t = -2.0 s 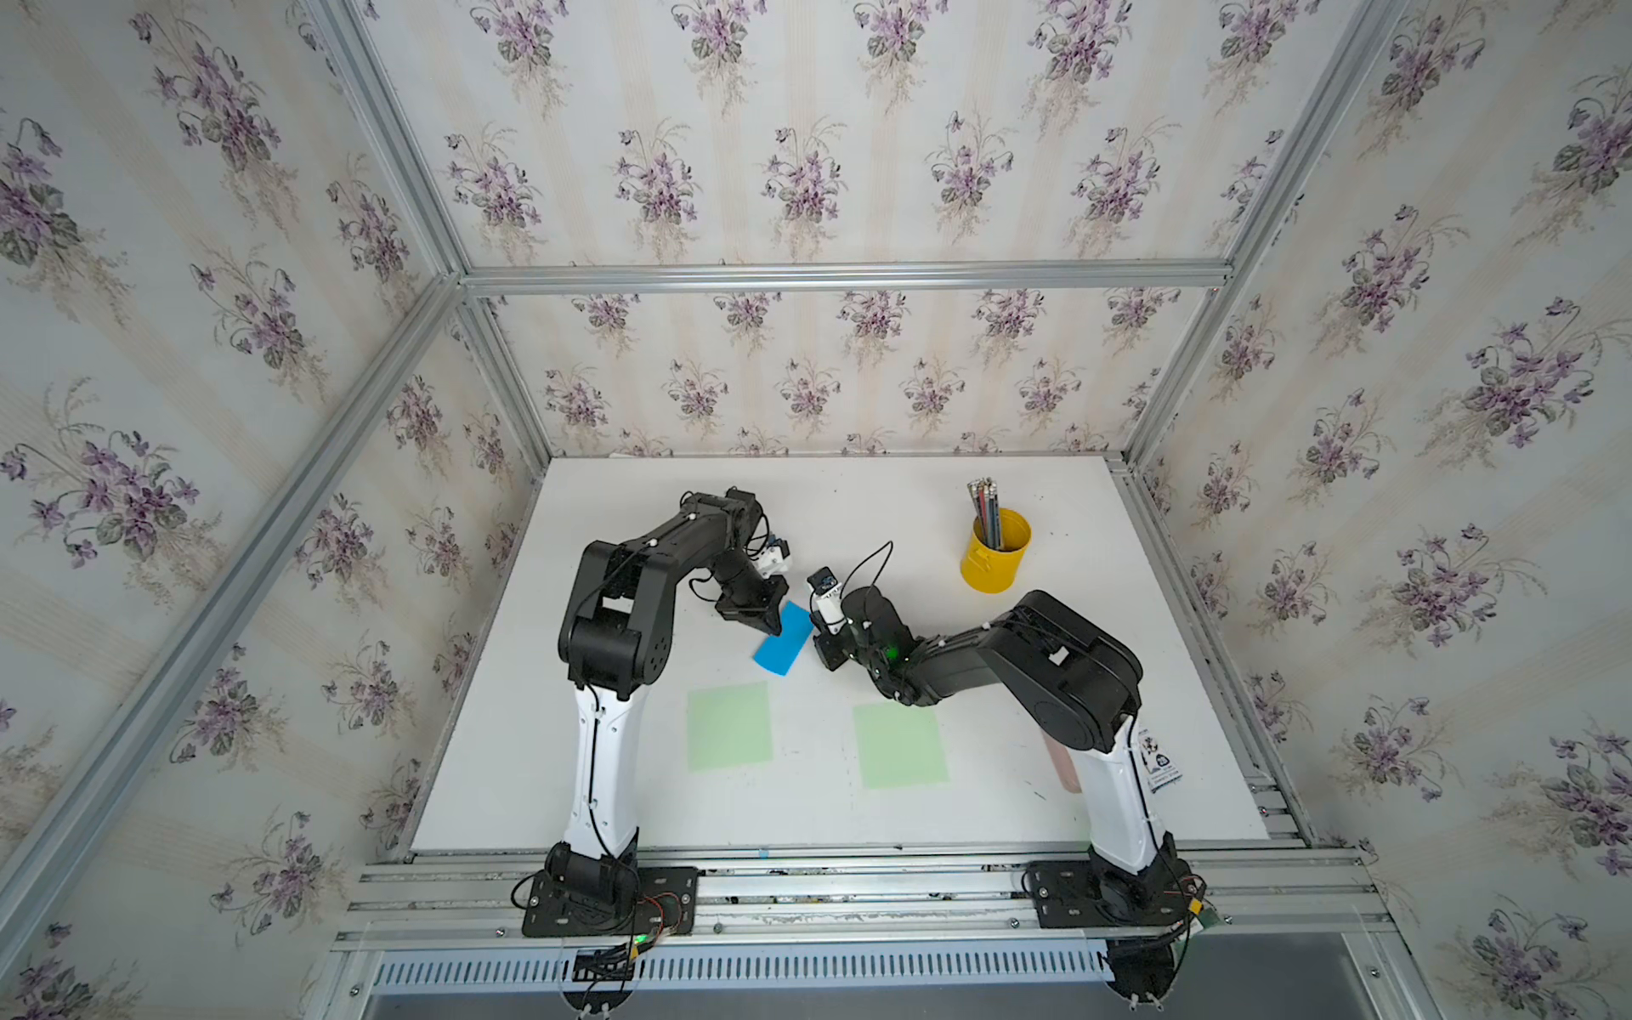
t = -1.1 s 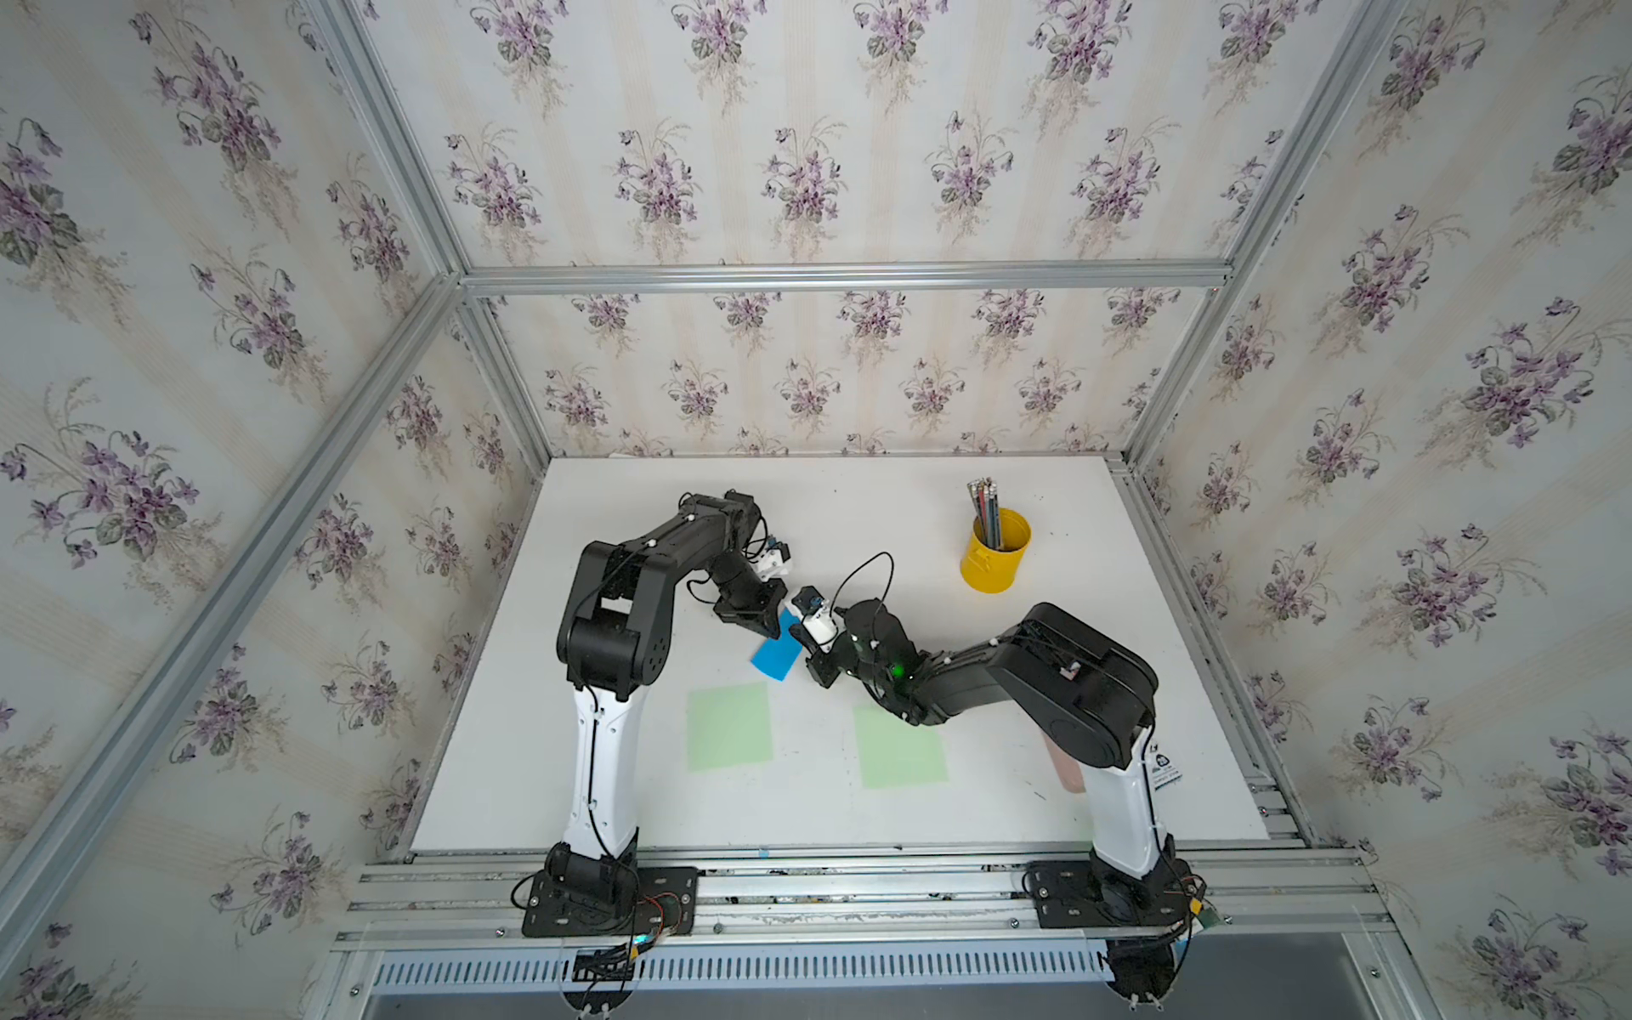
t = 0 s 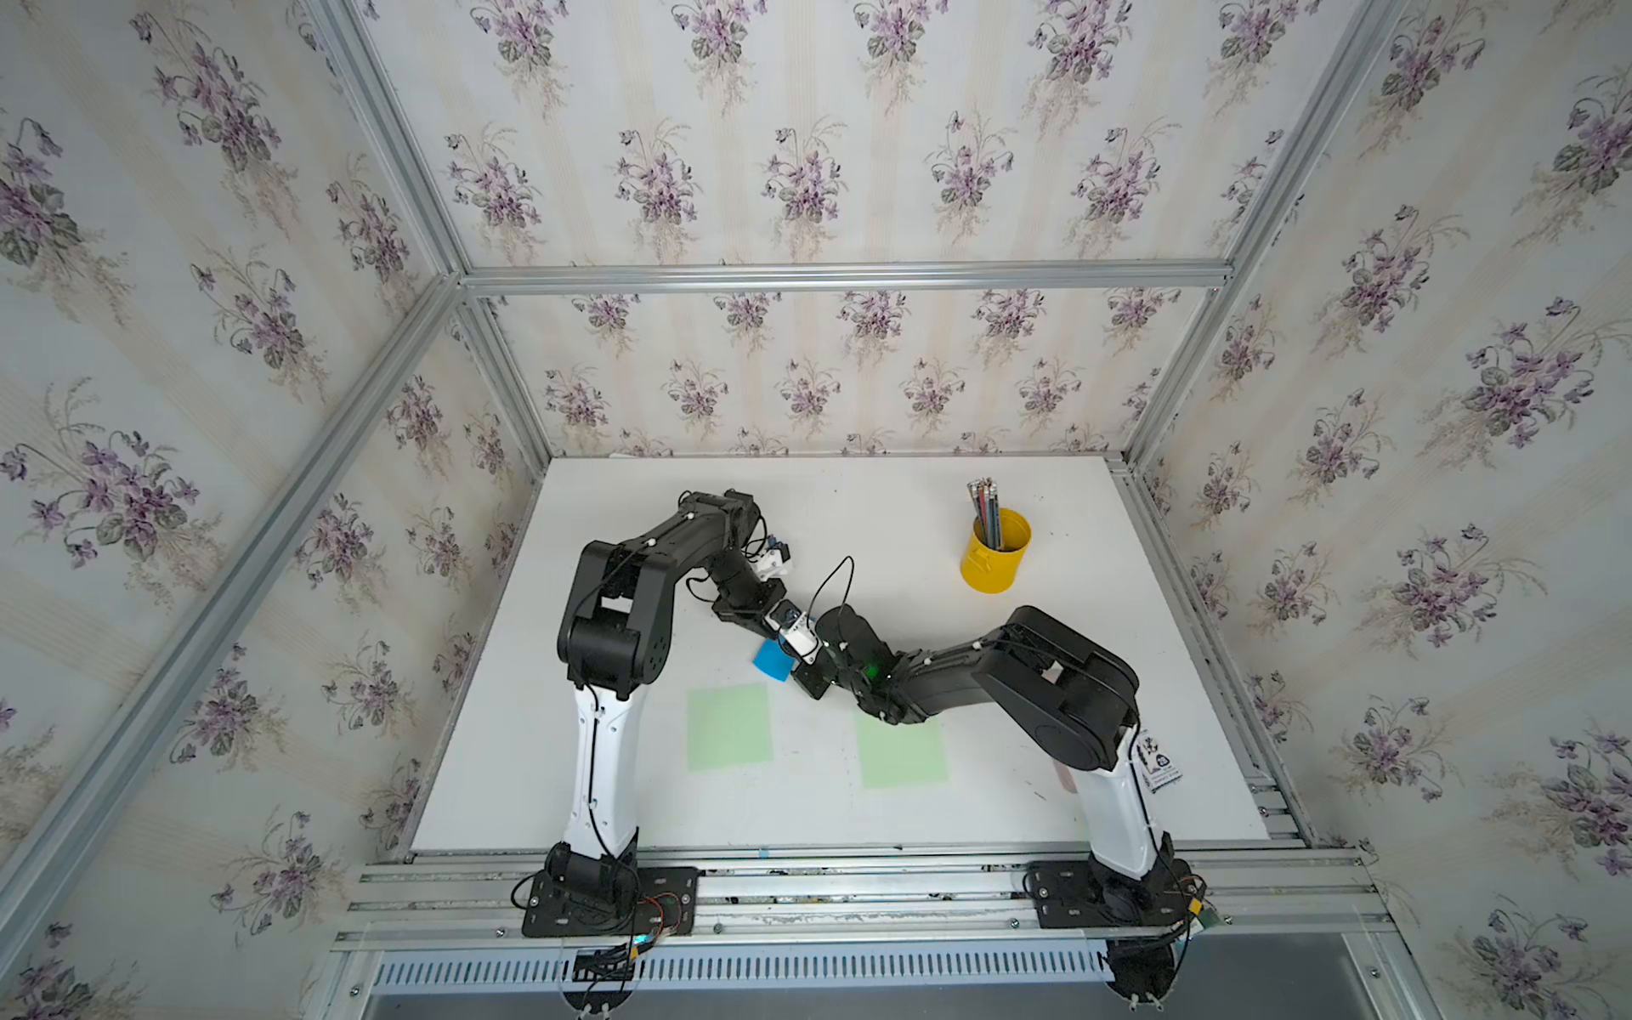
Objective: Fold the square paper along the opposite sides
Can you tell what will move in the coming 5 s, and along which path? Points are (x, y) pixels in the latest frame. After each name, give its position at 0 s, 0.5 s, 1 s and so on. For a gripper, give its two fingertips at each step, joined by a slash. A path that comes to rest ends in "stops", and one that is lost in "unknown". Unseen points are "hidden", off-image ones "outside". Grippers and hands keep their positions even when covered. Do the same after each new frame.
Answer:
blue folded paper: (783, 645) (778, 640) (775, 640) (775, 639) (775, 637) (774, 636) (773, 636) (792, 606) (821, 548) stops
robot's left gripper: (774, 634)/(774, 634) (772, 634)/(772, 634) (772, 634)/(772, 634) (769, 632)/(769, 632) (769, 632)/(769, 632) (769, 633)/(769, 633) (767, 630)/(767, 630) (791, 597)/(791, 597) (818, 539)/(818, 539) (801, 552)/(821, 545) (798, 533)/(826, 528)
robot's right gripper: (786, 650)/(787, 649) (798, 658)/(799, 657) (762, 668)/(763, 667) (773, 684)/(774, 683) (792, 608)/(793, 608) (789, 613)/(789, 612) (803, 613)/(804, 612) (830, 561)/(831, 560) (857, 554)/(858, 554) stops

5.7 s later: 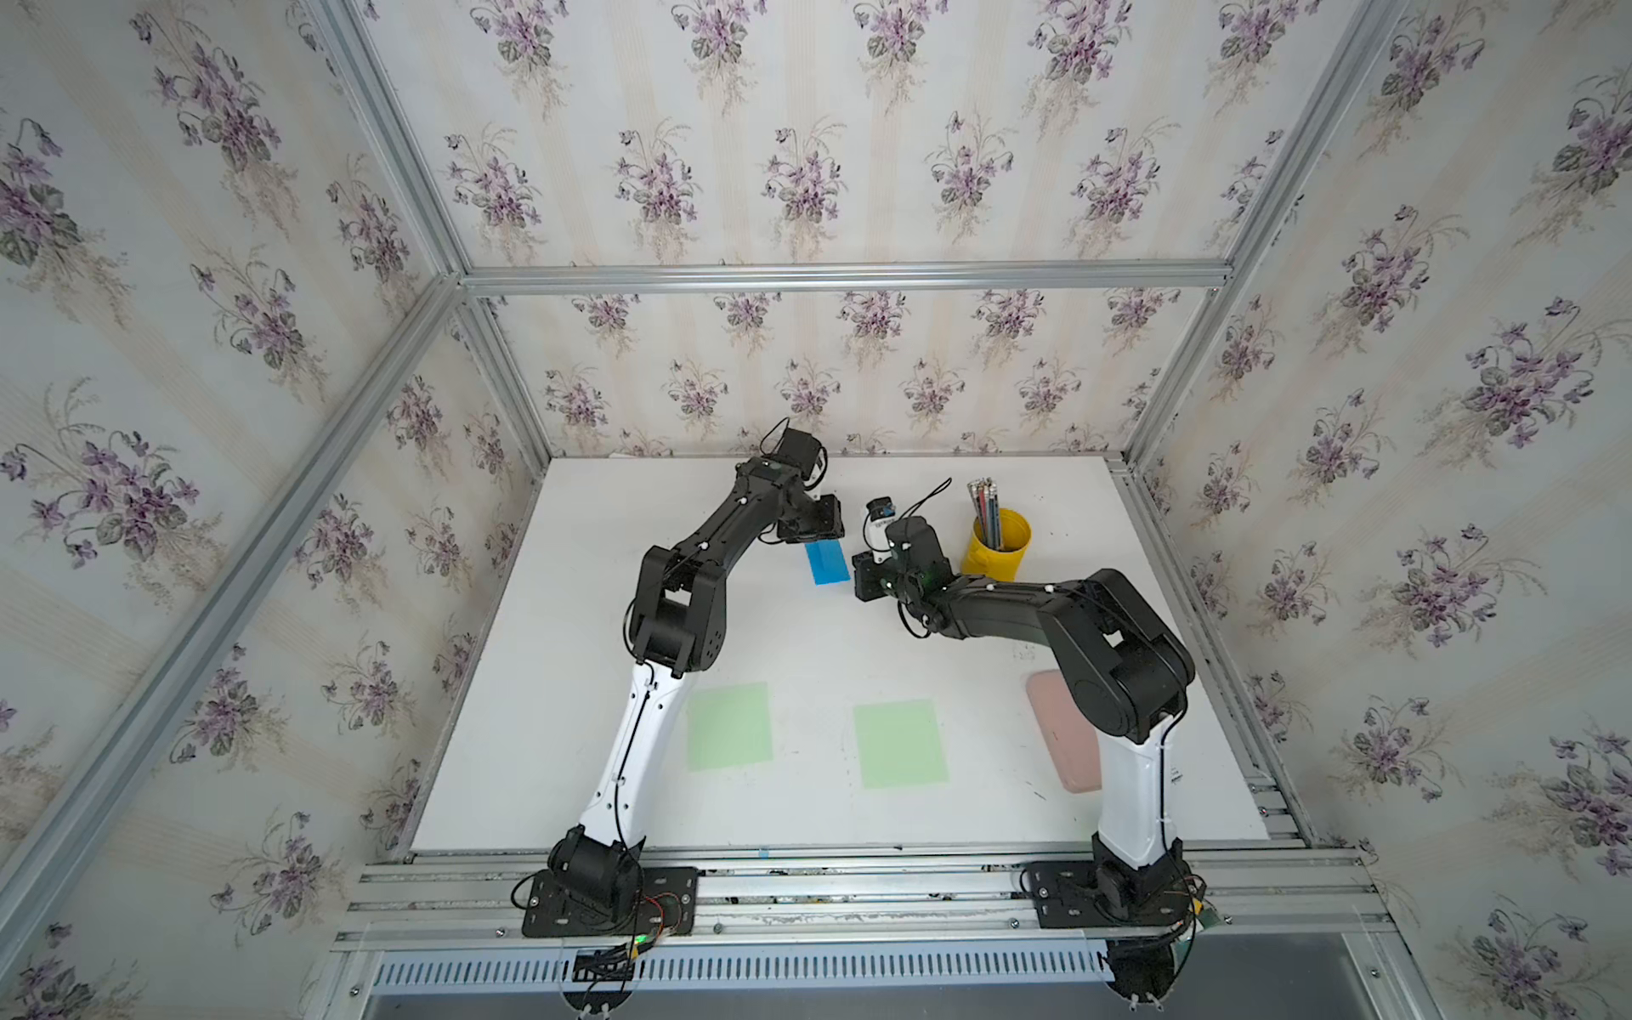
light green square paper: (729, 724) (729, 724) (729, 724) (729, 724) (743, 699) (752, 681) (755, 680) (759, 679) (769, 642) (781, 597) (791, 561)
robot's left gripper: (818, 534)/(843, 531) (821, 532)/(847, 529) (786, 502)/(817, 500) (664, 683)/(708, 675) (686, 697)/(726, 684) (708, 663)/(747, 652) (714, 689)/(758, 678) (730, 685)/(748, 680) (747, 617)/(759, 615) (783, 569)/(793, 568) (789, 567)/(798, 566)
robot's right gripper: (851, 556)/(852, 556) (853, 558)/(854, 558) (854, 559)/(861, 556) (754, 700)/(769, 673) (753, 681)/(767, 654) (778, 642)/(796, 620) (766, 712)/(781, 688) (753, 711)/(766, 686) (788, 621)/(805, 607) (799, 567)/(806, 567) (803, 562)/(806, 563)

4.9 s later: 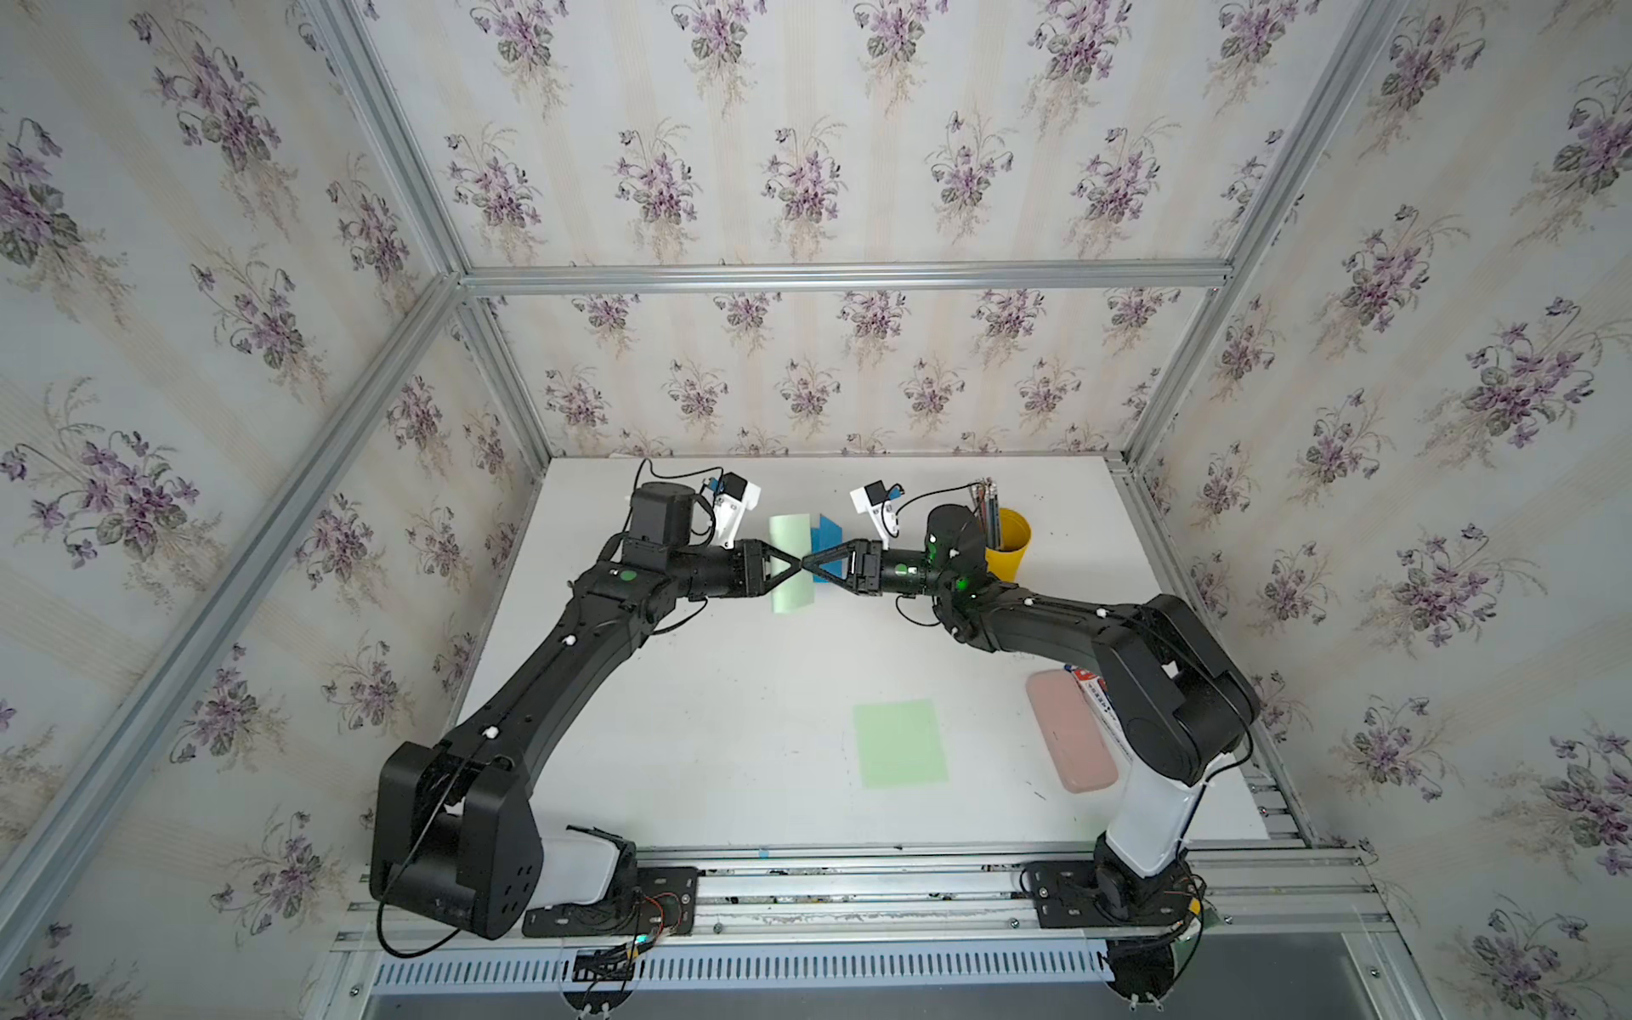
light green square paper: (791, 561) (795, 559) (800, 556) (806, 530) (807, 526) (808, 521) (803, 527) (798, 533) (798, 534) (802, 530) (811, 518)
robot's left gripper: (789, 564)/(798, 564) (788, 573)/(798, 572) (745, 539)/(770, 531) (763, 542)/(778, 531) (769, 540)/(776, 535) (767, 545)/(778, 537) (770, 537)/(777, 532) (772, 540)/(772, 540) (770, 541)/(770, 541) (771, 538)/(772, 538) (792, 518)/(792, 518)
robot's right gripper: (801, 564)/(806, 565) (805, 559)/(805, 559) (812, 543)/(813, 543) (827, 521)/(828, 521) (829, 518)/(829, 518) (834, 510)/(834, 510) (829, 516)/(830, 516) (830, 519)/(830, 519) (830, 521)/(830, 521) (843, 522)/(845, 523) (827, 525)/(831, 526)

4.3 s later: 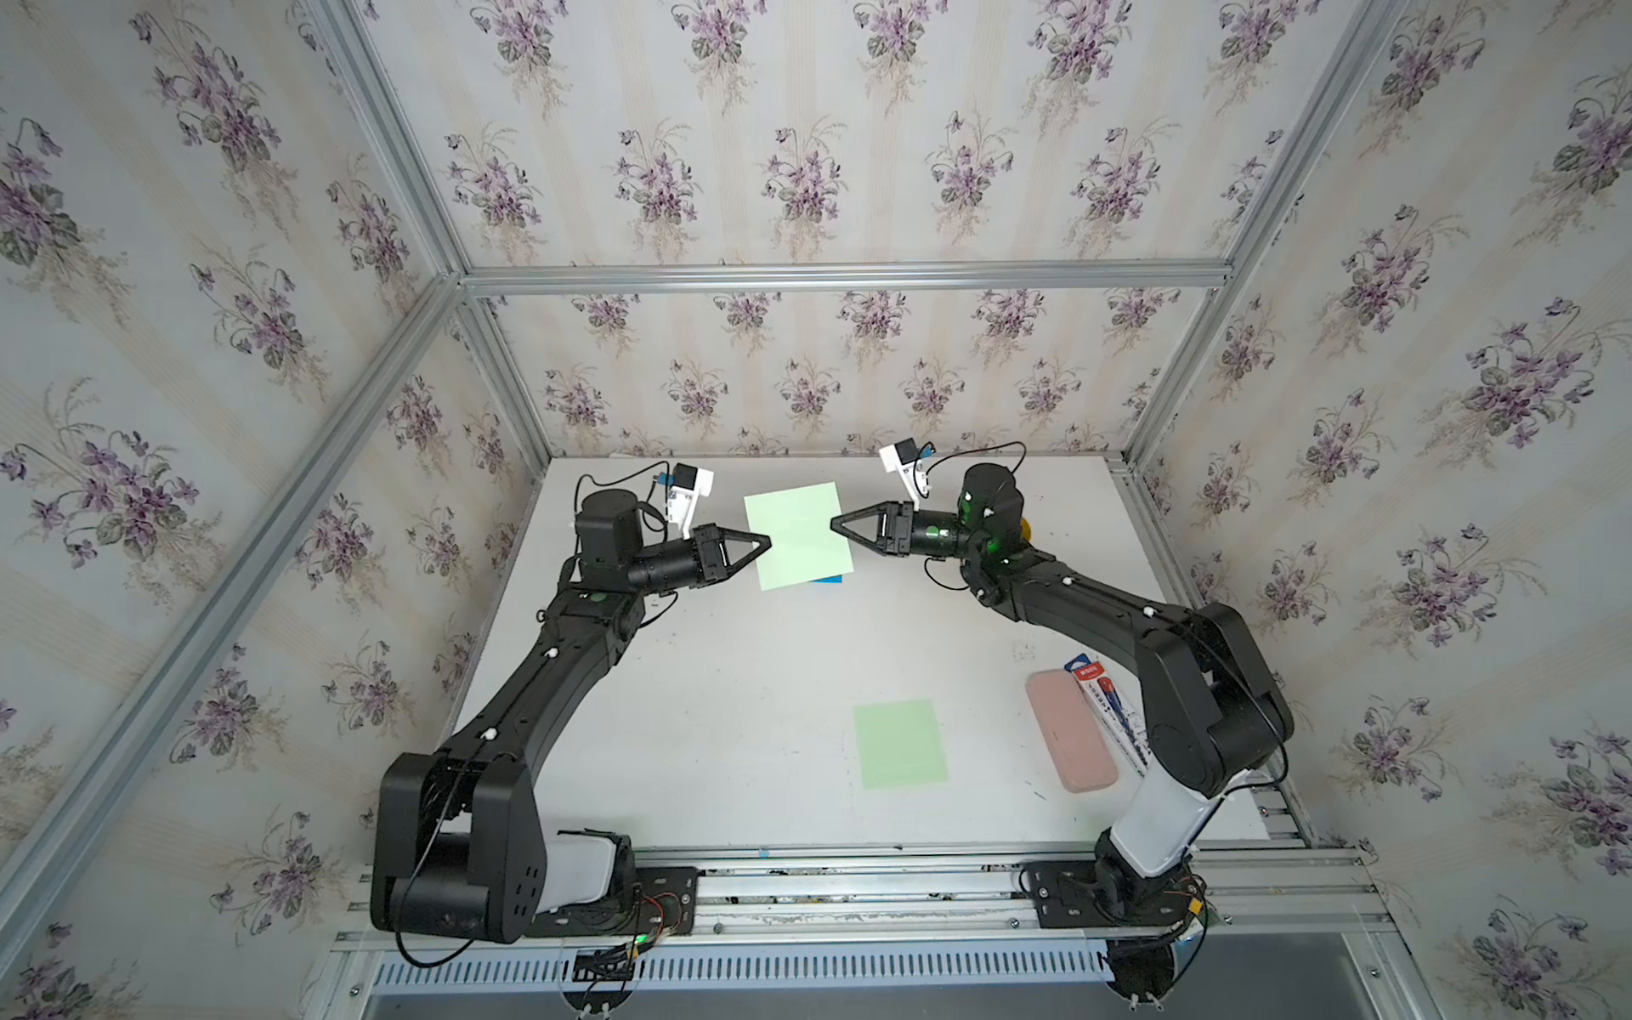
robot's right gripper: (831, 522)/(832, 522) (841, 532)/(845, 533) (841, 521)/(843, 522) (829, 522)/(829, 522) (794, 533)/(794, 532) stops

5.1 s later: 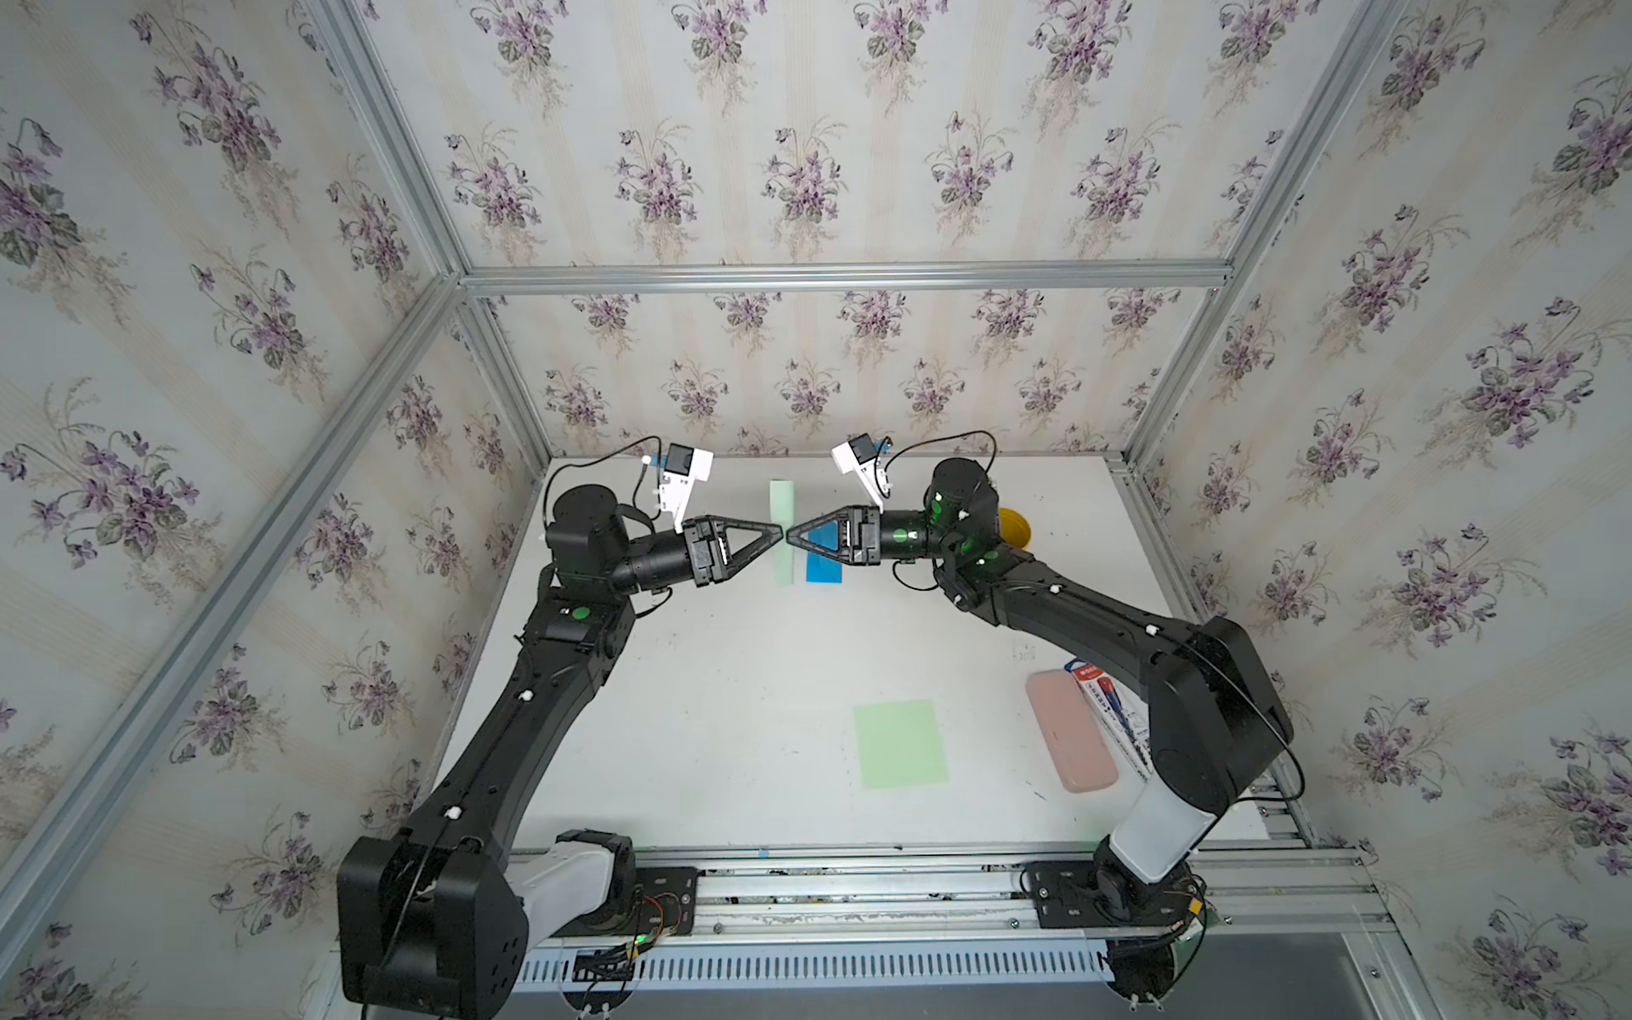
robot's left gripper: (774, 529)/(780, 531) (771, 532)/(771, 532) (773, 533)/(773, 533) (777, 529)/(777, 529) (779, 534)/(780, 535) (778, 536)/(780, 538) (785, 541)/(787, 544) (788, 549)/(791, 552) (791, 554)/(794, 556) (797, 556)/(798, 557) (788, 542)/(798, 549)

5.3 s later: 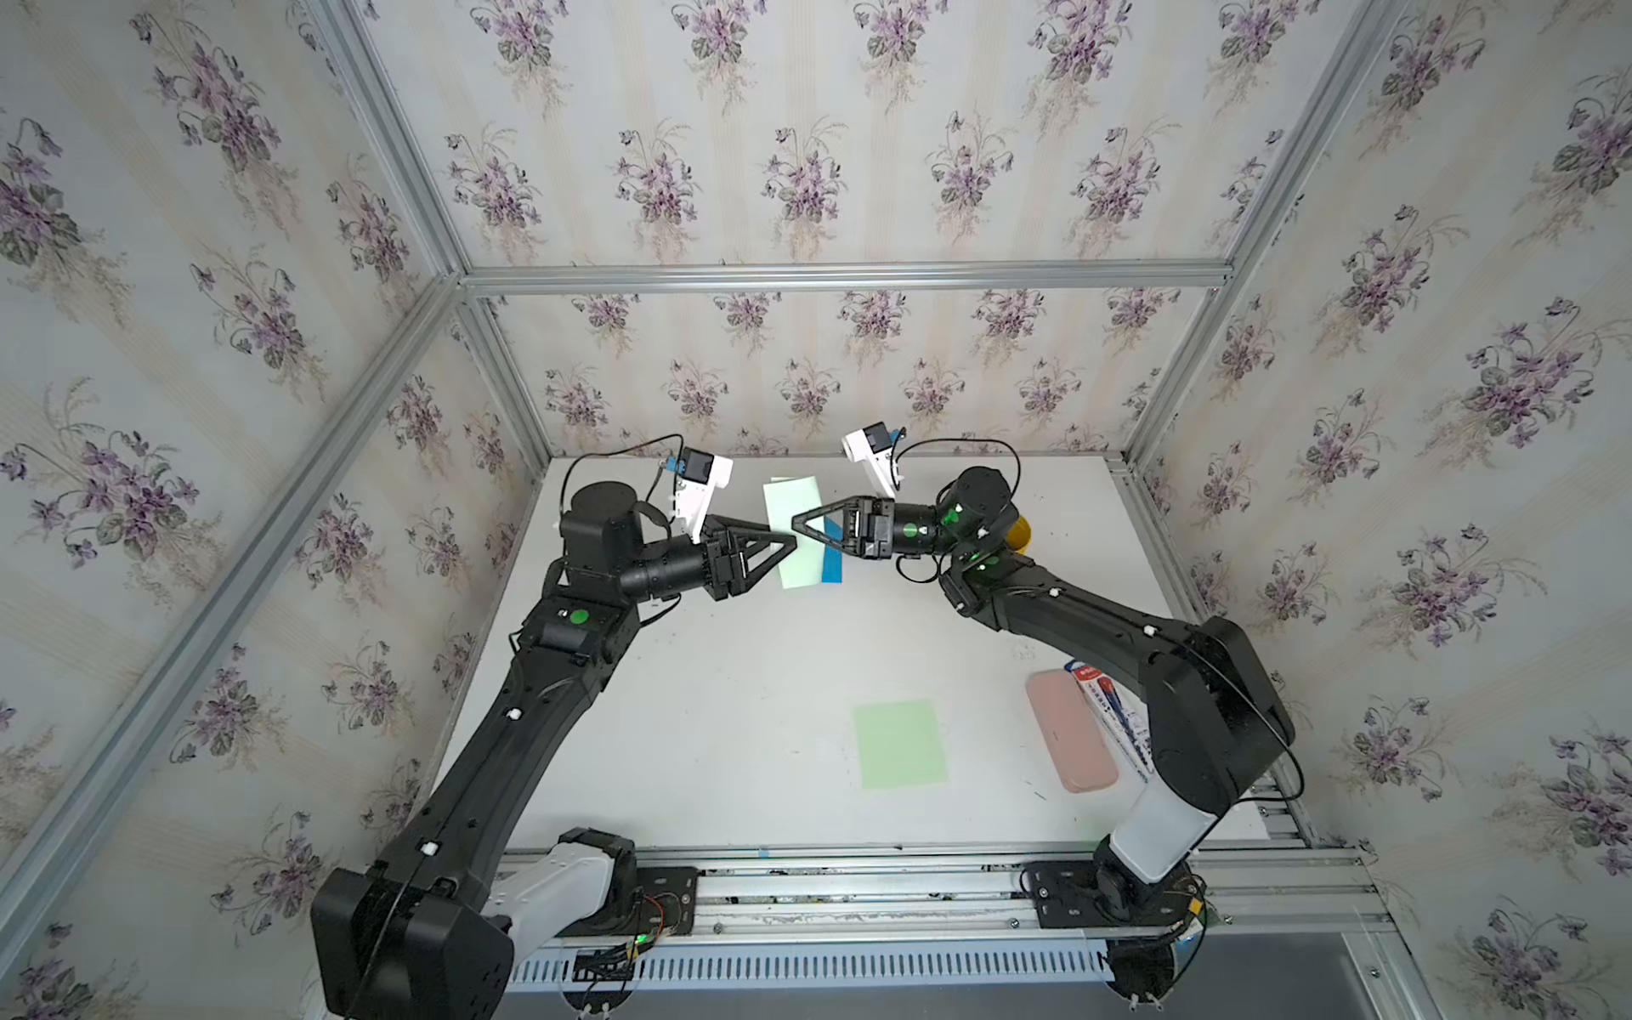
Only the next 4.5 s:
light green square paper: (793, 533) (796, 532) (786, 558) (761, 645) (757, 686) stops
robot's left gripper: (779, 531)/(793, 540) (785, 526)/(789, 529) (777, 522)/(777, 522) (756, 649)/(756, 649) (757, 689)/(757, 689) (756, 687)/(757, 687) (770, 682)/(770, 682) (756, 686)/(765, 686) stops
robot's right gripper: (793, 523)/(792, 522) (793, 524)/(792, 523) (809, 529)/(807, 528) (830, 616)/(833, 613) (789, 658)/(790, 657) (763, 679)/(764, 678) (763, 695)/(763, 694) (769, 698)/(769, 697) (771, 697)/(772, 696) (758, 686)/(758, 684)

